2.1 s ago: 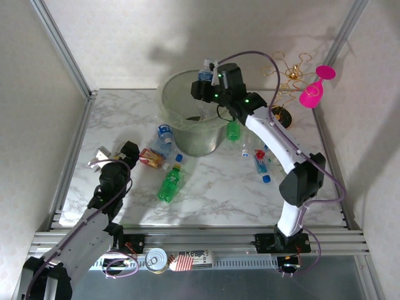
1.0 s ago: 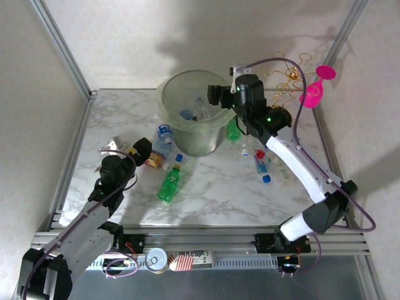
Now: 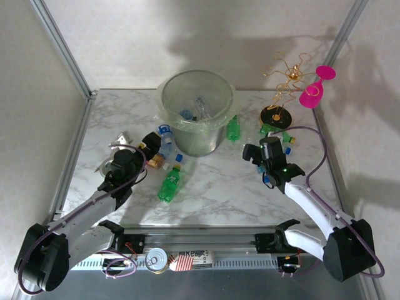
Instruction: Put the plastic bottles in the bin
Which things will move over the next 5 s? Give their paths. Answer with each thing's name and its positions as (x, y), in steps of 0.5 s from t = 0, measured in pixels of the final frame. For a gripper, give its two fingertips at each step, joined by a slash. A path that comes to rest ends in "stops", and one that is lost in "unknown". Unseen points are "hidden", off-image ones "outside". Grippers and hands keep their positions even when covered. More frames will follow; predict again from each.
blue-capped bottle with red flower label: (262, 164) (262, 164) (262, 165) (259, 168) (257, 170) (255, 169) (254, 162) (255, 139) (240, 102) (204, 81) (188, 104)
robot's left gripper: (143, 144)/(155, 133) (139, 142)/(151, 131) (135, 145)/(147, 133) (134, 145)/(146, 133) (134, 145)/(147, 133) (133, 146)/(146, 134) (133, 146)/(145, 134) (128, 144)/(140, 131) (124, 146)/(137, 133) (116, 152)/(130, 140) (116, 155)/(131, 143)
robot's right gripper: (250, 149)/(271, 155) (238, 145)/(259, 147) (247, 152)/(268, 153) (245, 158)/(261, 159) (243, 162)/(261, 163) (246, 167)/(258, 168) (247, 157)/(257, 158) (248, 130)/(258, 131) (239, 87)/(248, 87) (191, 73)/(200, 71) (179, 87)/(193, 84)

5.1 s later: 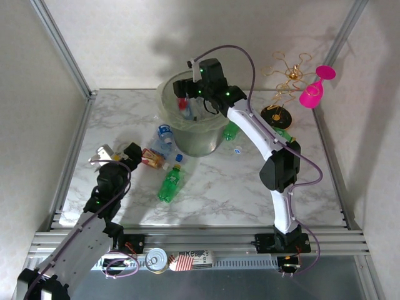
green bottle with yellow cap: (169, 184) (169, 184) (169, 184) (170, 184) (171, 184) (172, 182) (167, 167) (139, 138) (160, 90) (177, 91) (190, 106)
robot's left gripper: (117, 155)/(132, 143) (123, 155)/(139, 144) (145, 166)/(162, 159) (159, 180)/(179, 177) (163, 181)/(181, 181) (167, 181)/(179, 181) (163, 165)/(174, 163) (131, 143)/(141, 137) (153, 84)/(166, 81) (184, 73)/(197, 73) (199, 91)/(212, 94)
robot's right gripper: (177, 86)/(194, 82) (193, 85)/(217, 79) (225, 123)/(249, 121) (241, 129)/(263, 133) (243, 127)/(266, 132) (244, 127)/(266, 132) (243, 129)/(264, 135) (235, 134)/(254, 139) (234, 137)/(253, 142) (237, 139)/(256, 144) (240, 139)/(259, 145)

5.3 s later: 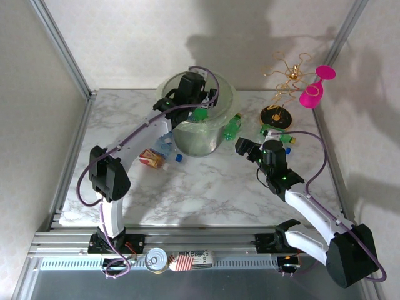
clear bottle with white and green label: hidden hidden hidden hidden (279, 169) (277, 170) (272, 171) (266, 161) (253, 127) (222, 81) (202, 90)
robot's left gripper: (194, 88)/(214, 92) (188, 80)/(214, 84) (143, 99)/(169, 95) (119, 142)/(137, 129) (125, 144)/(142, 131) (125, 143)/(142, 131) (128, 142)/(145, 130) (128, 142)/(145, 130) (127, 142)/(143, 130) (124, 146)/(141, 134) (123, 149)/(140, 137)
robot's right gripper: (241, 140)/(260, 145) (241, 140)/(260, 146) (244, 134)/(265, 139) (264, 130)/(285, 137) (266, 146)/(286, 153) (261, 157)/(281, 165) (263, 169)/(280, 176) (264, 169)/(275, 173) (250, 126)/(259, 128) (214, 82)/(223, 80) (188, 91)/(197, 89)

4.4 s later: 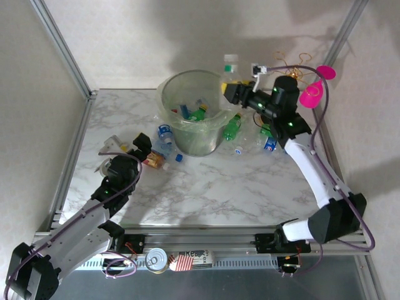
clear bottle with white and green label: (230, 83) (204, 86) (197, 107) (196, 111) stops
bottle with red and gold label: (153, 159) (153, 159) (153, 159) (153, 159) (153, 159) (153, 159) (153, 159) (150, 161) (147, 162) (150, 150) (160, 120)
robot's left gripper: (124, 146)/(140, 134) (124, 149)/(140, 137) (123, 150)/(139, 138) (127, 160)/(138, 144) (136, 171)/(148, 155) (143, 163)/(155, 147) (146, 162)/(156, 147) (138, 171)/(148, 157) (137, 172)/(147, 161) (135, 160)/(143, 150) (118, 130)/(126, 122)
robot's right gripper: (224, 86)/(232, 84) (190, 88)/(200, 86) (182, 88)/(202, 84) (206, 89)/(229, 85) (232, 124)/(255, 124) (238, 127)/(261, 129) (242, 129)/(266, 132) (244, 129)/(267, 132) (245, 129)/(268, 132) (246, 128)/(269, 132) (243, 132)/(266, 136)

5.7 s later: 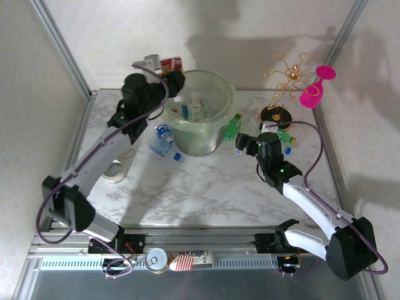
bottle with red and gold label: (174, 77) (198, 84) (212, 100) (214, 105) stops
robot's left gripper: (172, 73)/(182, 71) (199, 84)/(210, 85) (196, 82)/(218, 84) (155, 83)/(180, 81) (130, 122)/(150, 114) (130, 131)/(147, 121) (119, 137)/(136, 125) (118, 138)/(134, 126) stops
robot's right gripper: (242, 134)/(264, 138) (243, 135)/(266, 139) (244, 135)/(266, 139) (241, 138)/(263, 141) (245, 128)/(267, 131) (240, 121)/(257, 125) (241, 122)/(255, 127) (243, 126)/(256, 130) (242, 132)/(256, 136) (242, 131)/(253, 135) (244, 120)/(254, 123)

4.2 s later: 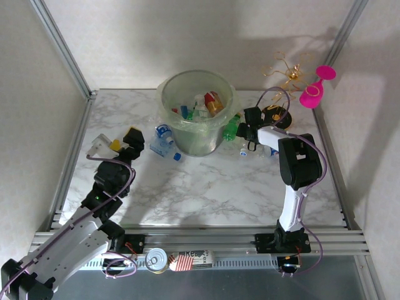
unlabelled clear bottle with white cap: (246, 137) (247, 136) (250, 128) (254, 116) (250, 92) (212, 73) (198, 84) (185, 107) (183, 111) stops
robot's left gripper: (116, 139)/(132, 127) (117, 139)/(132, 127) (118, 140)/(132, 127) (121, 139)/(136, 127) (121, 138)/(136, 126) (113, 144)/(127, 131) (109, 147)/(122, 134) (114, 148)/(128, 134) (119, 146)/(133, 132) (126, 144)/(139, 129) (135, 146)/(149, 130)
robot's right gripper: (242, 132)/(255, 136) (243, 130)/(253, 133) (245, 118)/(255, 121) (249, 108)/(259, 110) (241, 82)/(251, 83) (204, 65)/(213, 63) (188, 76)/(197, 75) (183, 82)/(202, 79) (207, 83)/(230, 79) (230, 115)/(254, 115) (238, 139)/(259, 142)

